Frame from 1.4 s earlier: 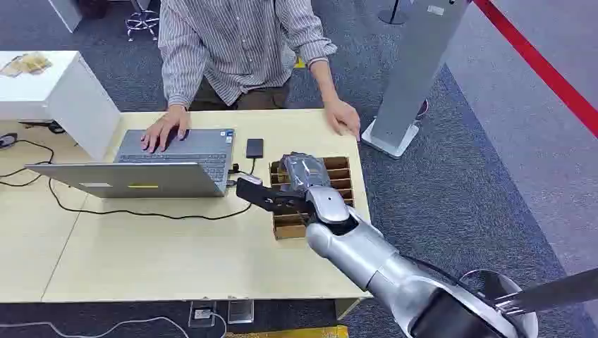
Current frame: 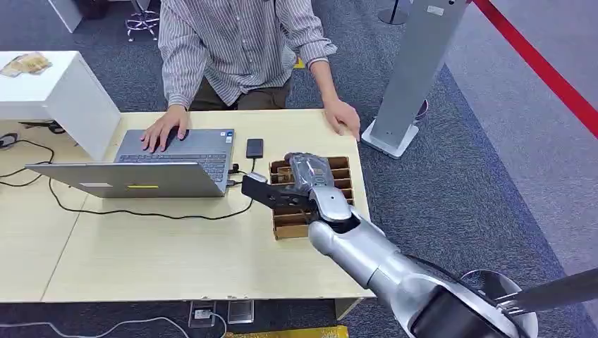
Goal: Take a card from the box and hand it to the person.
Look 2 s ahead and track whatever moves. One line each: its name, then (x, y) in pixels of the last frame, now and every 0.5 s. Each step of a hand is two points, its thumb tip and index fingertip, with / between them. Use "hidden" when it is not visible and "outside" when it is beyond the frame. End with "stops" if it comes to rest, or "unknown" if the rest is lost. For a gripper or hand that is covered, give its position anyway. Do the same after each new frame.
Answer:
small card: (291, 175) (290, 178) (289, 178) hidden (313, 119)
five-fingered robot hand: (293, 177)/(289, 164) (293, 180)/(289, 169) (291, 180)/(288, 169) (297, 148)/(294, 136) (310, 128)/(309, 115)
human hand on the right: (340, 134)/(357, 139) (339, 135)/(355, 140) (331, 137)/(344, 144) (305, 141)/(303, 146) (303, 126)/(293, 135)

